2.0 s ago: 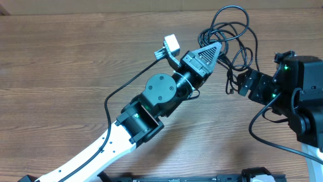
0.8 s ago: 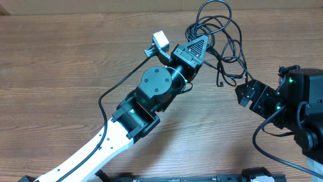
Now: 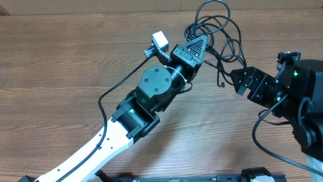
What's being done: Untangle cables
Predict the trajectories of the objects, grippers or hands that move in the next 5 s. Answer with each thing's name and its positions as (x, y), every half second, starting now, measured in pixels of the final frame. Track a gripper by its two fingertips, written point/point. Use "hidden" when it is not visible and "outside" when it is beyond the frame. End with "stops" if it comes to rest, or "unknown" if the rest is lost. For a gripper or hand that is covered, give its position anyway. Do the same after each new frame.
tangled black cable bundle: (218, 39) (222, 41) (223, 41) (223, 42) (222, 43) (223, 43) (224, 40) (220, 33) (220, 33) (221, 35) (217, 36)
robot's left gripper: (204, 38)/(204, 38) (209, 41)/(209, 40) (210, 41)/(210, 41) (210, 42)/(210, 41) (211, 42)/(211, 42) (211, 42)/(211, 42) (214, 41)/(214, 41) (204, 29)/(204, 28) stops
robot's right gripper: (233, 74)/(255, 85) (234, 70)/(254, 79) (232, 71)/(249, 78) (233, 73)/(245, 77) (231, 75)/(238, 77) (236, 77)/(246, 81) (230, 76)/(247, 83) (228, 61)/(241, 72) (229, 60)/(237, 67) (230, 62)/(234, 65) (226, 66)/(227, 67)

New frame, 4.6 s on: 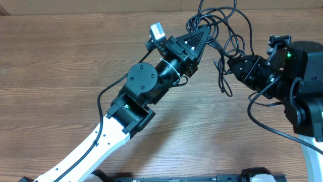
tangled black cable bundle: (221, 35) (216, 36) (212, 37) (208, 32) (213, 40) (227, 61) (227, 72) (224, 75) (220, 78) stops
robot's left gripper: (207, 30)/(207, 30) (204, 30)/(204, 30) (200, 31)/(200, 31) (191, 21)/(191, 21) (205, 37)/(205, 37) (219, 58)/(220, 58) (219, 68)/(220, 68) (215, 76)/(216, 76) (212, 74)/(212, 74) (212, 73)/(212, 73) (211, 70)/(211, 70)
robot's right gripper: (230, 63)/(233, 65) (225, 67)/(226, 67) (221, 78)/(221, 78) (210, 90)/(229, 87) (224, 78)/(247, 86) (229, 76)/(254, 86) (236, 72)/(262, 82) (249, 71)/(274, 89) (241, 78)/(268, 91) (242, 78)/(272, 89) (240, 77)/(270, 88)

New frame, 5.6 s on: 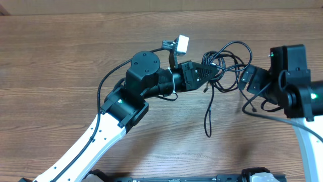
tangled black cable bundle: (223, 74) (218, 77) (213, 79) (217, 95) (225, 116) (228, 120) (231, 123) (235, 120) (236, 112) (232, 110) (229, 108)
robot's left gripper: (216, 71)/(216, 70) (207, 69)/(207, 69) (205, 68)/(205, 68) (203, 78)/(203, 79) (213, 107)/(213, 108) (213, 108)/(213, 109) (228, 115)/(228, 115) (234, 102)/(232, 115) (206, 67)/(214, 92) (208, 75)/(211, 101) (210, 81)/(207, 112)
robot's right gripper: (243, 77)/(273, 88) (284, 89)/(309, 112) (283, 90)/(307, 113) (261, 91)/(289, 102) (237, 110)/(261, 101) (230, 122)/(249, 102) (230, 121)/(244, 103) (238, 112)/(238, 111) (247, 95)/(248, 95) (241, 93)/(241, 93) (239, 93)/(239, 93)

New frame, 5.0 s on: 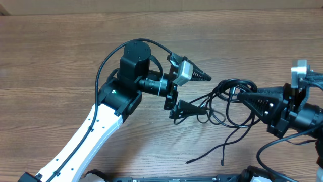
tangled black cable bundle: (229, 108) (228, 111) (228, 113) (228, 114) (228, 113) (227, 112) (226, 112) (227, 105) (227, 98) (227, 94) (225, 97)
robot's left gripper: (210, 81)/(207, 112) (211, 73)/(209, 106) (226, 78)/(220, 115) (228, 75)/(222, 113) (226, 85)/(222, 109) (226, 83)/(224, 99) (227, 93)/(227, 93) (217, 80)/(217, 80) (228, 87)/(228, 87) (224, 80)/(224, 80) (221, 78)/(221, 78)
robot's right gripper: (239, 94)/(239, 94) (238, 98)/(238, 98) (237, 98)/(237, 98) (237, 99)/(237, 99) (237, 100)/(237, 100) (236, 103)/(236, 103) (233, 110)/(238, 97) (233, 101)/(248, 89) (241, 93)/(262, 91) (250, 95)/(275, 100) (239, 102)/(262, 99)

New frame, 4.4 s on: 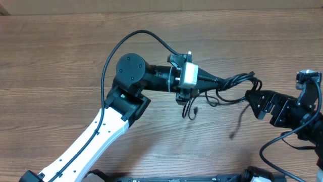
tangled black cable bundle: (227, 93) (225, 96) (223, 99) (221, 102) (222, 98) (224, 97) (228, 100) (230, 103) (236, 102) (245, 100) (249, 103)
robot's left gripper: (227, 84)/(227, 84) (222, 78)/(222, 78) (220, 77)/(220, 78) (218, 93)/(218, 93) (218, 95)/(218, 95) (230, 81)/(230, 81) (234, 84)/(234, 84) (233, 94)/(233, 94) (237, 89)/(237, 89) (249, 94)/(249, 94) (249, 93)/(249, 93)
robot's right gripper: (249, 94)/(274, 99) (242, 100)/(267, 100) (236, 104)/(258, 98) (236, 108)/(259, 96) (240, 108)/(261, 95) (239, 107)/(261, 95) (245, 98)/(268, 89) (254, 90)/(266, 90) (247, 98)/(257, 99) (250, 97)/(260, 99) (255, 94)/(265, 97)

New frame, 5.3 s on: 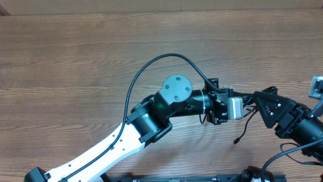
tangled black cable bundle: (251, 105) (254, 104) (258, 102) (262, 99) (249, 88) (236, 79) (245, 93) (252, 101) (254, 102) (255, 100) (257, 92)
robot's left gripper: (252, 97)/(252, 97) (255, 98)/(255, 98) (257, 99)/(257, 99) (256, 92)/(257, 92) (253, 87)/(253, 87) (230, 57)/(231, 57) (247, 82)/(247, 82) (259, 96)/(259, 96) (259, 93)/(259, 93) (260, 91)/(260, 91) (262, 80)/(262, 80)
robot's right gripper: (255, 94)/(265, 97) (256, 94)/(264, 96) (259, 96)/(259, 96) (260, 94)/(260, 94) (256, 98)/(256, 98) (249, 111)/(256, 108) (247, 101)/(264, 95) (250, 100)/(259, 97) (254, 99)/(254, 99) (253, 100)/(253, 100) (247, 114)/(247, 114)

